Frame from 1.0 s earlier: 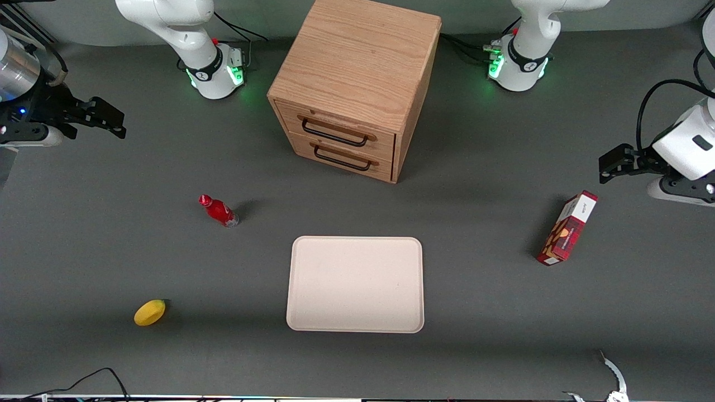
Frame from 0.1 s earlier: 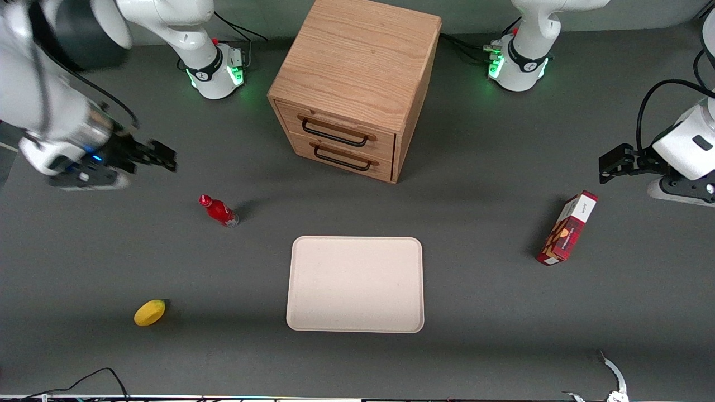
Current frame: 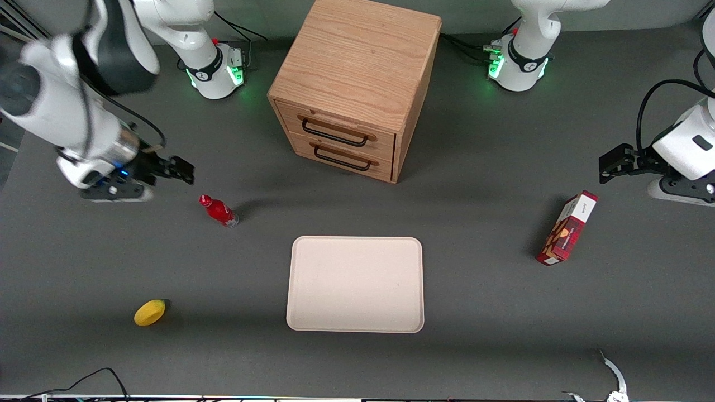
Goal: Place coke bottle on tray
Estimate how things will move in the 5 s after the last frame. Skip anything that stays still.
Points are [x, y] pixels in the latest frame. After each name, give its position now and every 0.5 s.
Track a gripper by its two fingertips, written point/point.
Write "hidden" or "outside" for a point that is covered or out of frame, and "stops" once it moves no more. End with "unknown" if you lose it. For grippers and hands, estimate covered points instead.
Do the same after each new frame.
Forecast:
red coke bottle: [220, 211] [220, 211] [221, 211] [226, 211] [211, 201] [209, 208] [254, 255] [290, 288] [299, 298] stops
gripper: [153, 181]/[189, 179] [190, 202]/[220, 203] [204, 206]/[222, 207] [211, 206]/[221, 206] [187, 190]/[199, 190] [179, 197]/[194, 196] [244, 261]/[257, 264] [281, 286]/[292, 290] [285, 291]/[296, 295] [283, 292]/[298, 298] [261, 279]/[294, 290]

